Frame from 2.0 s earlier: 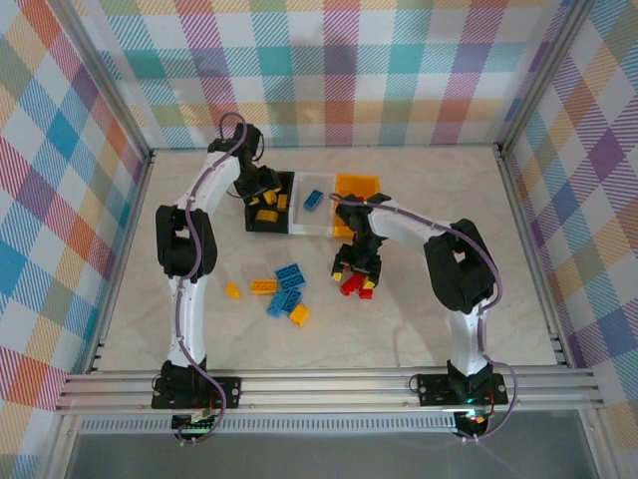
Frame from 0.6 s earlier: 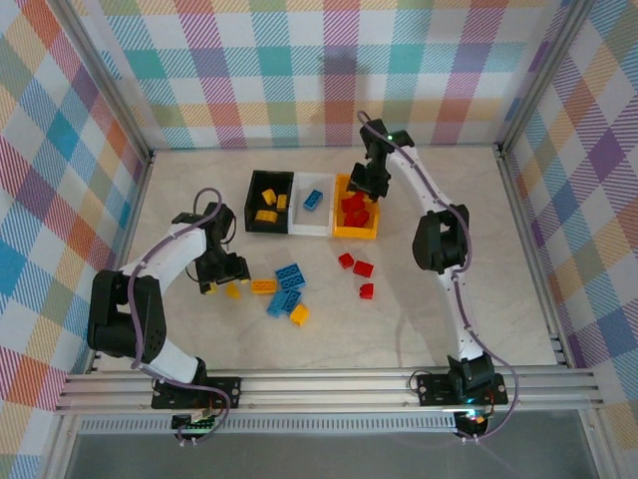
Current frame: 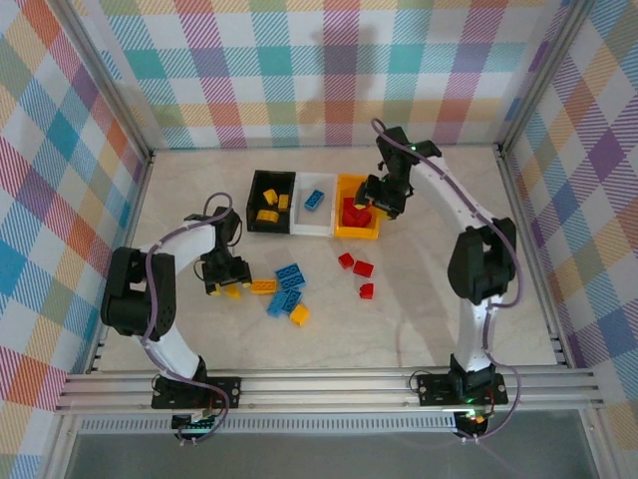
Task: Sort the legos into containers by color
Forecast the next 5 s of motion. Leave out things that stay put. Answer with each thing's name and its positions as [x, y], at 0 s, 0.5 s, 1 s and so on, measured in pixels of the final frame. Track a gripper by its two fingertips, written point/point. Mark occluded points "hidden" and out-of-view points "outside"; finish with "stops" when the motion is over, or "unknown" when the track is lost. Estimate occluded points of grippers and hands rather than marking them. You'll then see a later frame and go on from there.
small yellow lego: [232, 290] [232, 291] [230, 265] [236, 235] [254, 212] [266, 203] stops
small red lego: [367, 291] [367, 291] [368, 291] [367, 300] [364, 322] [330, 379] [289, 411] [282, 411] [278, 412] [267, 408] [264, 405]
robot's left gripper: [221, 292]/[243, 286] [227, 291]/[238, 288] [222, 277]/[232, 274] [230, 231]/[240, 227] [248, 202]/[257, 197] [256, 192]/[279, 180] [233, 238]/[265, 226] [212, 295]/[246, 280] [207, 299]/[242, 284] stops
robot's right gripper: [359, 208]/[377, 215] [368, 267]/[389, 273] [360, 281]/[381, 285] [366, 287]/[376, 288] [364, 288]/[372, 289] [353, 266]/[368, 270] [319, 318]/[346, 310] [303, 394]/[311, 367] [292, 417]/[291, 385] [276, 403]/[282, 372] [277, 420]/[279, 389]

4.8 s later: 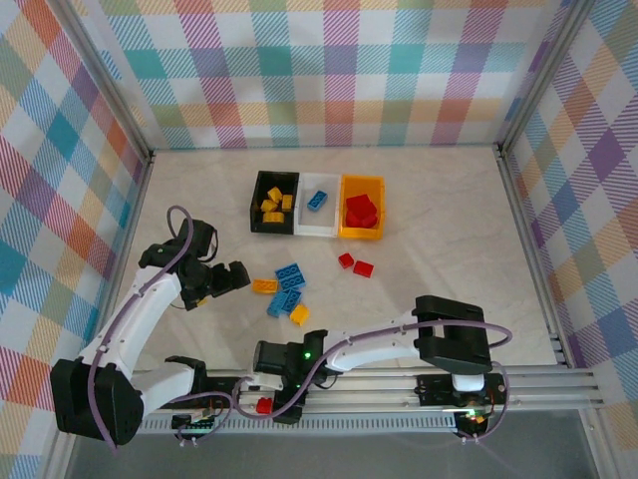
small red lego: [264, 405] hidden hidden hidden hidden hidden [363, 220] hidden hidden hidden hidden
robot's left gripper: [207, 299]/[241, 284] [207, 299]/[241, 284] [205, 300]/[240, 284] [204, 300]/[238, 284] [204, 283]/[236, 263] [214, 280]/[246, 261] [228, 275]/[262, 262] [242, 284]/[274, 277] [249, 282]/[279, 278] [249, 289]/[277, 286] [250, 289]/[271, 287]
robot's right gripper: [281, 414]/[285, 382] [265, 418]/[269, 388] [265, 400]/[267, 386] [267, 386]/[270, 376] [311, 282]/[318, 277] [333, 235]/[340, 233] [350, 207]/[367, 208] [340, 240]/[360, 237] [348, 253]/[368, 251] [347, 252]/[367, 251] [350, 259]/[370, 259]

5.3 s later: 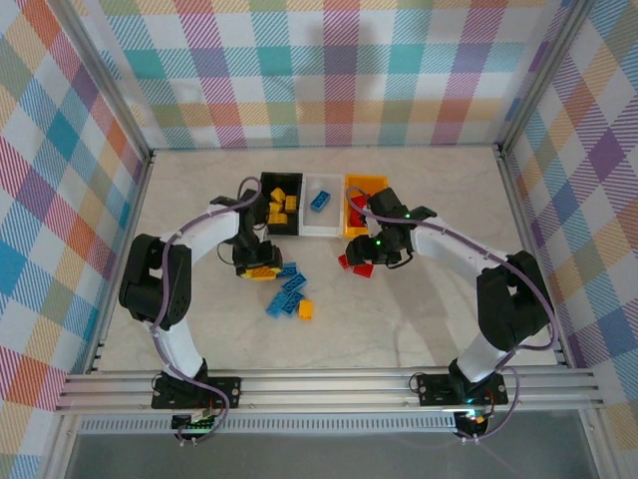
long yellow lego: [262, 272] [269, 212] [276, 197] [277, 200] [278, 210] stops
rectangular red lego: [363, 268] [363, 268] [363, 268] [363, 268] [363, 268] [363, 268] [366, 268] [370, 266] [371, 246] [362, 206] [364, 210]
robot's left gripper: [254, 274]/[275, 271] [263, 212]/[282, 205] [269, 196]/[287, 190] [268, 195]/[289, 187] [261, 204]/[287, 195] [239, 236]/[268, 226] [231, 250]/[262, 241] [230, 257]/[261, 248] [233, 266]/[264, 256] [233, 278]/[265, 266] [235, 286]/[267, 274]
robot's right gripper: [351, 260]/[371, 260] [353, 256]/[375, 252] [363, 258]/[391, 252] [361, 255]/[392, 250] [351, 264]/[381, 263] [353, 273]/[379, 273] [353, 267]/[377, 268] [363, 269]/[378, 270] [360, 242]/[376, 243] [355, 199]/[373, 202] [346, 222]/[371, 222]

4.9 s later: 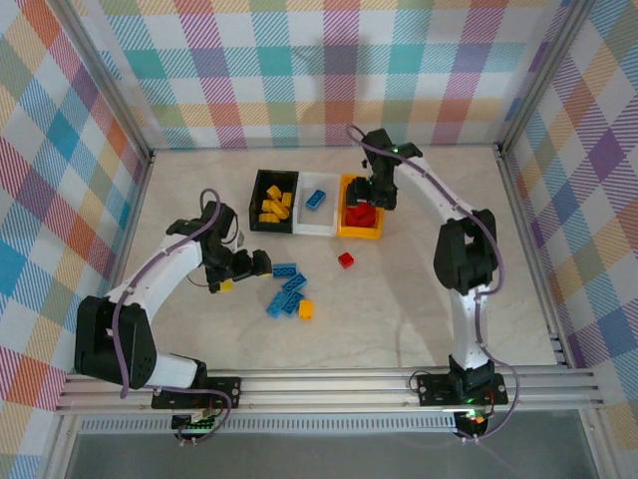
square red lego: [346, 260] [346, 260] [346, 260] [349, 259] [362, 218] [367, 199] [369, 195] stops
robot's left gripper: [233, 286]/[266, 274] [242, 284]/[273, 272] [239, 292]/[270, 278] [239, 293]/[270, 279] [239, 292]/[270, 277] [239, 290]/[269, 275] [243, 289]/[274, 276] [263, 267]/[295, 263] [273, 271]/[302, 271] [274, 270]/[302, 270] [276, 257]/[306, 258]
robot's right gripper: [352, 205]/[375, 208] [330, 263]/[354, 258] [334, 265]/[354, 258] [341, 260]/[351, 256] [349, 218]/[360, 217] [364, 190]/[374, 191] [356, 195]/[375, 198] [350, 234]/[372, 236] [351, 240]/[372, 243] stops

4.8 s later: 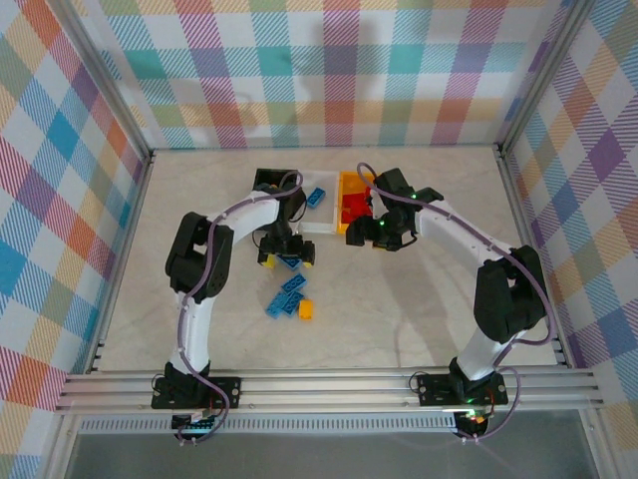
blue lego: [289, 260] [289, 261] [288, 262] [286, 257] [284, 250] [282, 243] [304, 209] [323, 212] stops
robot's left gripper: [274, 265]/[305, 265] [279, 256]/[302, 257] [279, 258]/[297, 258] [273, 263]/[298, 263] [284, 269]/[296, 268] [280, 246]/[289, 245] [307, 188]/[316, 186] [308, 195]/[326, 191] [278, 249]/[298, 251] [283, 274]/[304, 281] [286, 280]/[305, 288]
robot's right gripper: [350, 243]/[372, 246] [351, 250]/[373, 253] [350, 250]/[372, 253] [349, 250]/[370, 254] [348, 250]/[369, 254] [351, 249]/[372, 254] [353, 241]/[376, 245] [354, 242]/[378, 245] [351, 248]/[374, 253] [346, 259]/[370, 265] [347, 259]/[371, 265]

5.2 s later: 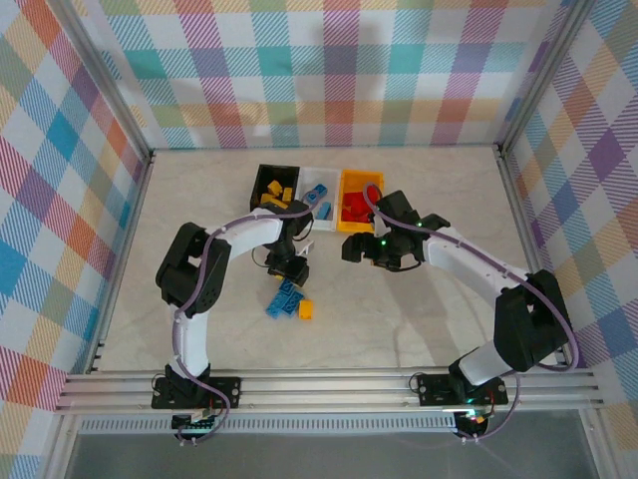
square yellow lego: [305, 309] [305, 309] [305, 309] [305, 309] [305, 309] [305, 309] [305, 309] [305, 309] [312, 308] [324, 291] [290, 222]
blue lego: [288, 284] [287, 258] [313, 194] [313, 198] [314, 202] stops
robot's left gripper: [286, 280]/[298, 285] [286, 255]/[295, 257] [311, 184]/[321, 184] [313, 193]/[323, 193] [308, 191]/[325, 192] [278, 208]/[302, 209] [233, 284]/[260, 279] [222, 281]/[249, 273] [221, 282]/[248, 274] [224, 284]/[251, 275] [234, 297]/[262, 293]
robot's right gripper: [346, 257]/[370, 262] [344, 252]/[369, 257] [347, 245]/[373, 246] [355, 244]/[382, 244] [356, 246]/[383, 246] [340, 266]/[366, 267] [299, 313]/[325, 306] [293, 312]/[317, 306] [305, 311]/[322, 307] [318, 290]/[328, 289] [279, 203]/[287, 205]

